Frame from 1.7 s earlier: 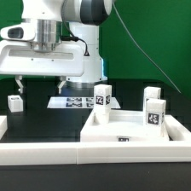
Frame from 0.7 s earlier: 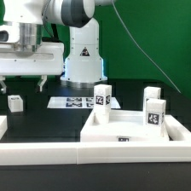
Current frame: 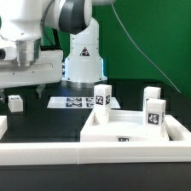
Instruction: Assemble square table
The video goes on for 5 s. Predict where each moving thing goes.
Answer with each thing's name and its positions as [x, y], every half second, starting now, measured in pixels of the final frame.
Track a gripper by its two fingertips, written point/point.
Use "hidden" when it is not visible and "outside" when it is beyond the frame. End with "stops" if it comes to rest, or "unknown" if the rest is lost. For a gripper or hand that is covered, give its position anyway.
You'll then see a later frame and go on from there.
white table leg: [15, 103] [15, 103] [15, 103] [15, 103] [15, 103] [15, 103] [15, 103] [16, 103] [22, 99] [28, 91] [30, 87]
gripper: [7, 102]/[33, 98] [8, 105]/[34, 100] [6, 106]/[32, 102] [5, 105]/[30, 102] [4, 106]/[30, 103] [2, 107]/[27, 104] [5, 109]/[29, 106] [9, 109]/[26, 107] [12, 109]/[23, 108] [22, 92]/[33, 91] [23, 92]/[35, 91]

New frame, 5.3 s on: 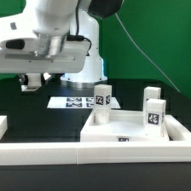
white table leg: [32, 82] [31, 84] [31, 85] [30, 87] [42, 86] [57, 84] [66, 84] [72, 86] [77, 88] [82, 90] [86, 92]
gripper: [26, 84]/[39, 84] [26, 87]/[39, 86] [25, 82]/[39, 82] [26, 77]/[40, 78] [33, 76]/[48, 77] [56, 74]/[71, 74] [60, 74]/[75, 74] [71, 74]/[86, 74] [76, 76]/[92, 77] [92, 79]/[108, 78] [78, 76]/[94, 78]

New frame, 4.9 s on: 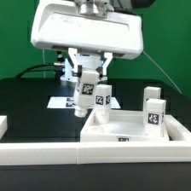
white table leg: [86, 92] [86, 92] [85, 92] [90, 97] [91, 98] [98, 101] [100, 103] [100, 105] [98, 106] [98, 109] [99, 112]
gripper: [82, 76]/[98, 77] [77, 75]/[93, 76] [79, 76]/[94, 77] [83, 81]/[99, 82] [83, 83]/[99, 83] [89, 87]/[105, 87] [92, 89]/[108, 89] [92, 91]/[108, 91] [89, 93]/[104, 93] [90, 93]/[106, 93] [92, 100]/[107, 100]

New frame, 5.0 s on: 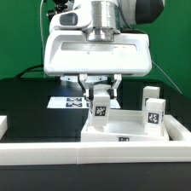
white table leg: [99, 112] [96, 113] [94, 114] [94, 114] [94, 114] [97, 114] [97, 114] [97, 114] [95, 114] [96, 114] [99, 115]
white square tabletop with legs: [126, 122] [122, 122] [120, 122] [120, 122] [120, 122] [121, 121] [121, 121] [121, 121] [121, 121] [122, 121] [123, 121]
gripper: [92, 100]/[107, 100] [90, 100]/[106, 101] [81, 100]/[114, 101] [80, 100]/[115, 101] [80, 98]/[115, 98] [88, 104]/[122, 99] [85, 103]/[119, 98] [76, 106]/[110, 102] [85, 107]/[104, 105] [87, 106]/[103, 105] [90, 106]/[105, 106]

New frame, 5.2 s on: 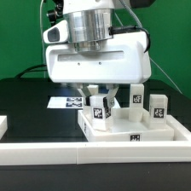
white table leg: [101, 115] [108, 115] [110, 115] [109, 115] [109, 115] [109, 115] [109, 115] [110, 115] [111, 115] [117, 115] [125, 115]
white square tabletop with legs: [123, 121] [122, 120] [122, 120] [122, 120] [122, 120] [122, 120] [122, 120] [120, 120] [117, 119] [114, 119] [114, 119]
gripper: [93, 106]/[106, 107] [101, 105]/[109, 108] [105, 105]/[110, 108] [104, 103]/[117, 109] [98, 105]/[124, 108] [93, 107]/[127, 108] [95, 108]/[125, 106] [101, 108]/[117, 107] [104, 107]/[119, 108] [110, 107]/[121, 108] [121, 106]/[129, 109]

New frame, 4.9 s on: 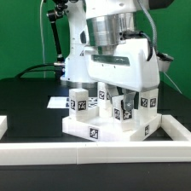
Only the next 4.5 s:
white table leg: [123, 115] [131, 115] [135, 115] [135, 115] [135, 115] [135, 115] [134, 115] [135, 115] [139, 115] [147, 115]
white square tabletop with legs: [113, 119] [116, 118] [117, 118] [117, 119] [117, 119] [117, 119] [117, 119] [117, 119] [118, 119] [121, 120]
gripper: [118, 106]/[126, 109] [129, 105]/[133, 109] [133, 105]/[135, 110] [125, 102]/[141, 111] [118, 104]/[146, 110] [116, 105]/[150, 107] [125, 106]/[146, 106] [128, 106]/[143, 106] [133, 105]/[146, 107] [144, 105]/[152, 109]

